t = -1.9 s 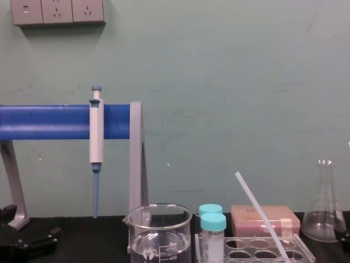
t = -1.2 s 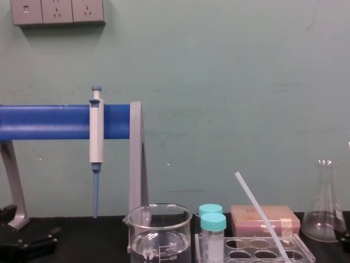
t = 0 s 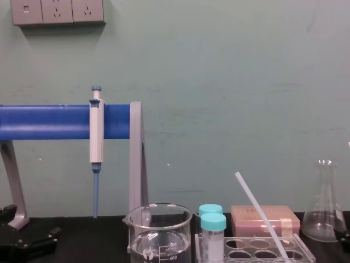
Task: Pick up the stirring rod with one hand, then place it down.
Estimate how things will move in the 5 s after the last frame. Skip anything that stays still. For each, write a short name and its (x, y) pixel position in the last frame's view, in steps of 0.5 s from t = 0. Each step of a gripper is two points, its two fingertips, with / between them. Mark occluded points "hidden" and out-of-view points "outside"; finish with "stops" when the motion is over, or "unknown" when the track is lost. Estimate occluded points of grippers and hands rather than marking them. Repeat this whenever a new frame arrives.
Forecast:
right black gripper: (337, 235)/(349, 212) (330, 209)/(349, 185) (297, 186)/(330, 158) (273, 186)/(300, 166) (255, 192)/(277, 178) (242, 203)/(260, 194) (238, 207)/(256, 200) (237, 208)/(255, 201) (241, 206)/(254, 201) (246, 205)/(253, 202) (248, 200)/(252, 198)

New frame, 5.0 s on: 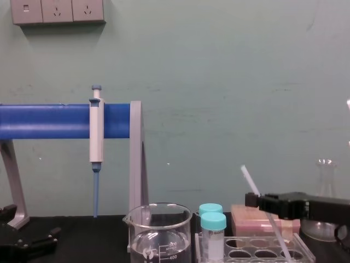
white translucent stirring rod: (271, 221) (275, 174) (298, 148) (325, 151) (333, 165) stops
right black gripper: (248, 200)/(252, 198) (253, 144)/(258, 142) (278, 116)/(284, 112) (307, 120)/(314, 115) (315, 134)/(323, 129) stops

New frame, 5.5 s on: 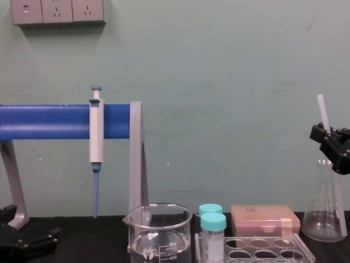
white translucent stirring rod: (332, 165) (332, 165) (328, 162) (302, 168) (278, 177) (277, 190) (276, 204) (276, 213) (276, 216) (271, 221) (268, 225)
right black gripper: (314, 133)/(322, 129) (314, 133)/(322, 129) (309, 130)/(317, 126) (283, 137)/(290, 133) (258, 145)/(265, 141) (257, 159)/(263, 155) (255, 174)/(262, 170) (256, 184)/(262, 180) (255, 188)/(262, 184) (250, 189)/(262, 182) (245, 192)/(265, 180)

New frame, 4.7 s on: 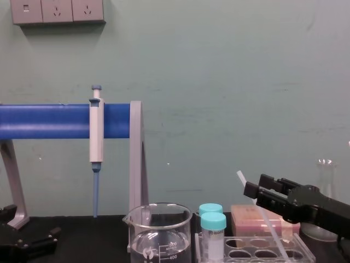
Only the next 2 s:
right black gripper: (247, 190)/(262, 181) (247, 187)/(270, 174) (267, 168)/(297, 157) (305, 183)/(344, 178) (312, 220)/(349, 206)

